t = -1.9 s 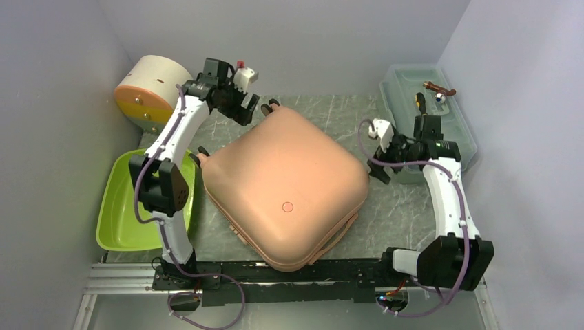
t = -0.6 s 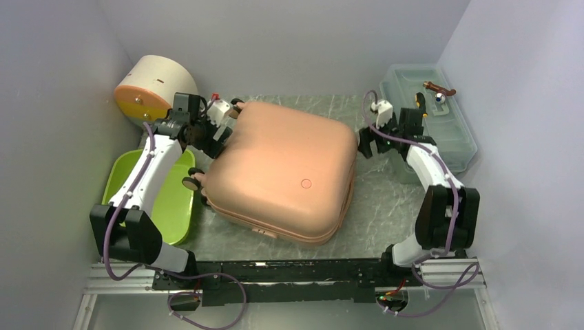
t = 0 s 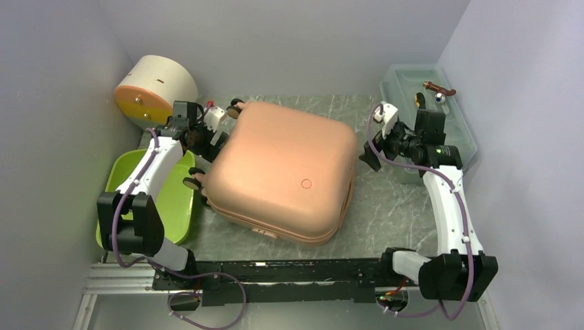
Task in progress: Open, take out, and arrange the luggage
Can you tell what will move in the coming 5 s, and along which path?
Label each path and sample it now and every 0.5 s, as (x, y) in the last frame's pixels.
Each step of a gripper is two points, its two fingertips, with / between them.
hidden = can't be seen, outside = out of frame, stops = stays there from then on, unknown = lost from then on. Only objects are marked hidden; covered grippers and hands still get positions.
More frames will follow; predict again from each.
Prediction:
pink hard-shell suitcase: (278, 172) (288, 173) (290, 173) (317, 187) (325, 191) (325, 191) (318, 185) (302, 170) (299, 164) (302, 164) (305, 164)
robot's left gripper: (197, 142)/(218, 155) (214, 142)/(235, 154) (221, 134)/(242, 144) (254, 139)/(272, 151) (232, 144)/(252, 153) (219, 134)/(239, 149) (220, 139)/(240, 153) (213, 150)/(233, 162) (213, 146)/(234, 157) (221, 156)/(241, 166) (228, 156)/(247, 164)
robot's right gripper: (359, 157)/(376, 136) (359, 176)/(372, 160) (365, 157)/(381, 144) (350, 126)/(365, 113) (377, 141)/(394, 118) (415, 205)/(426, 175) (399, 209)/(410, 183) (367, 179)/(382, 163) (369, 145)/(388, 129) (367, 170)/(380, 162) (366, 167)/(370, 166)

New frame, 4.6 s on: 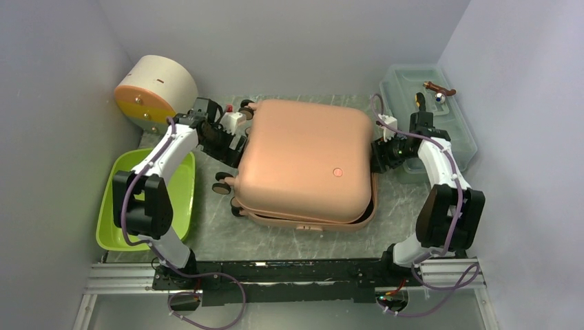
pink hard-shell suitcase: (303, 164) (305, 164) (317, 155) (321, 146) (319, 142) (319, 142) (319, 142) (320, 141) (324, 137) (326, 132) (325, 124)
robot's left gripper: (223, 157)/(242, 167) (229, 154)/(248, 161) (239, 131)/(258, 137) (244, 121)/(262, 127) (242, 110)/(261, 116) (236, 113)/(257, 124) (242, 131)/(254, 153) (255, 161)/(259, 177) (257, 148)/(261, 161) (256, 96)/(264, 110) (237, 65)/(258, 87)
robot's right gripper: (367, 170)/(378, 164) (366, 166)/(370, 165) (369, 143)/(372, 143) (371, 131)/(373, 131) (371, 126)/(375, 126) (366, 111)/(389, 95) (355, 147)/(372, 124) (351, 166)/(361, 136) (344, 174)/(348, 139) (326, 188)/(318, 155) (304, 131)/(311, 100)

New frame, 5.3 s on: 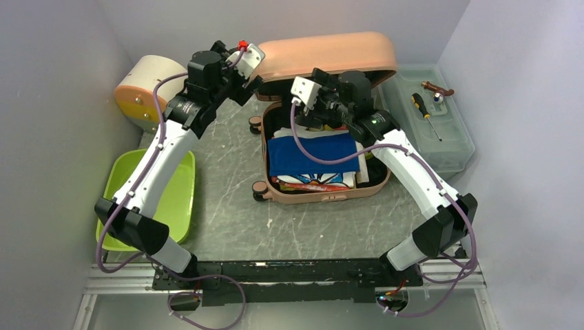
pink hard-shell suitcase: (323, 118) (322, 115) (322, 112) (321, 107) (319, 101) (315, 100) stops
green plastic tub: (146, 199) (146, 199) (146, 199) (146, 199) (146, 199) (146, 199) (146, 199) (146, 199) (146, 199) (147, 195) (163, 183)
robot's left gripper: (224, 61)/(249, 83) (241, 73)/(262, 96) (252, 75)/(257, 80) (249, 62)/(250, 63) (254, 43)/(255, 43) (254, 48)/(264, 54) (258, 59)/(279, 76) (233, 119)/(251, 143) (189, 159)/(211, 175) (176, 183)/(199, 195) (202, 198)/(203, 198)
robot's right gripper: (301, 111)/(312, 81) (305, 101)/(319, 72) (307, 98)/(322, 69) (316, 90)/(333, 61) (331, 116)/(344, 89) (336, 151)/(349, 125) (339, 163)/(352, 138) (331, 177)/(341, 151) (327, 183)/(336, 157) stops

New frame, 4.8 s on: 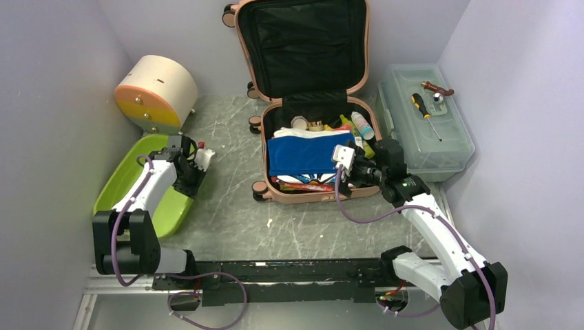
green plastic tub: (148, 186) (186, 182) (199, 174) (206, 154) (212, 153) stops
robot's left gripper: (194, 196)/(196, 197) (212, 207)/(213, 208) (208, 210)/(209, 211) (210, 192)/(210, 194) (211, 186)/(211, 187) (211, 170)/(209, 197) (214, 151)/(225, 177) (204, 145)/(226, 160) (218, 122)/(238, 135) (219, 128)/(240, 137) (219, 129)/(241, 136)
robot's right gripper: (328, 183)/(336, 155) (328, 183)/(336, 155) (330, 182)/(338, 154) (331, 181)/(340, 154) (330, 182)/(339, 154) (330, 182)/(339, 154) (318, 183)/(324, 154) (278, 174)/(277, 145) (274, 178)/(274, 152) (270, 181)/(269, 156) (269, 177)/(269, 160)

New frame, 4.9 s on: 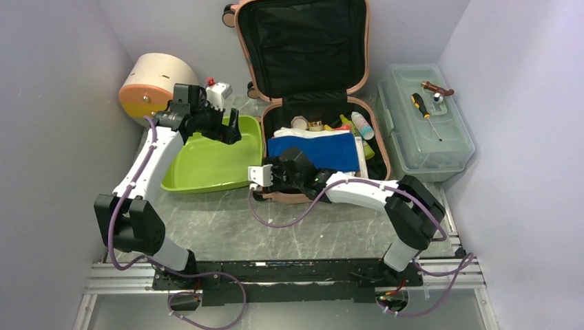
folded blue towel: (313, 155) (313, 155) (314, 155) (316, 154) (318, 153) (317, 153) (316, 153) (316, 153) (315, 152) (303, 150) (286, 146)
robot's left gripper: (219, 129)/(241, 137) (220, 132)/(242, 139) (221, 132)/(243, 139) (237, 143)/(256, 147) (251, 146)/(269, 142) (265, 152)/(280, 143) (271, 159)/(287, 148) (274, 158)/(288, 149) (277, 158)/(285, 153) (277, 155)/(277, 155) (255, 141)/(255, 141)
robot's right gripper: (270, 176)/(270, 161) (267, 174)/(268, 157) (269, 168)/(269, 168) (273, 155)/(273, 155) (275, 155)/(276, 155) (279, 153)/(279, 153) (280, 153)/(280, 153) (276, 154)/(277, 154) (273, 161)/(274, 155) (295, 164)/(302, 135) (320, 167)/(333, 141)

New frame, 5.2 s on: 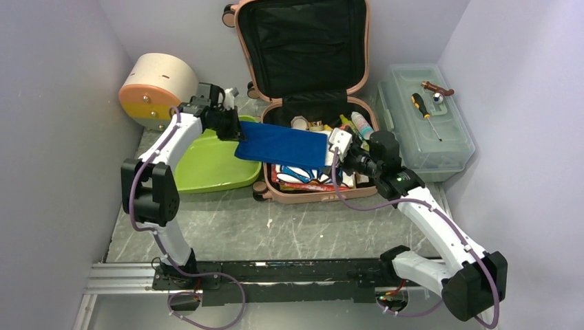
folded blue towel: (281, 145) (262, 147) (247, 149) (228, 153) (221, 156) stops
robot's left gripper: (245, 139)/(245, 139) (225, 148)/(225, 148) (212, 153)/(212, 153) (200, 155)/(200, 155) (193, 156)/(193, 156) (188, 155)/(188, 155) (178, 143)/(202, 143) (219, 146)/(219, 146) (229, 146)/(229, 146) (232, 147)/(251, 151) (232, 143)/(247, 146)

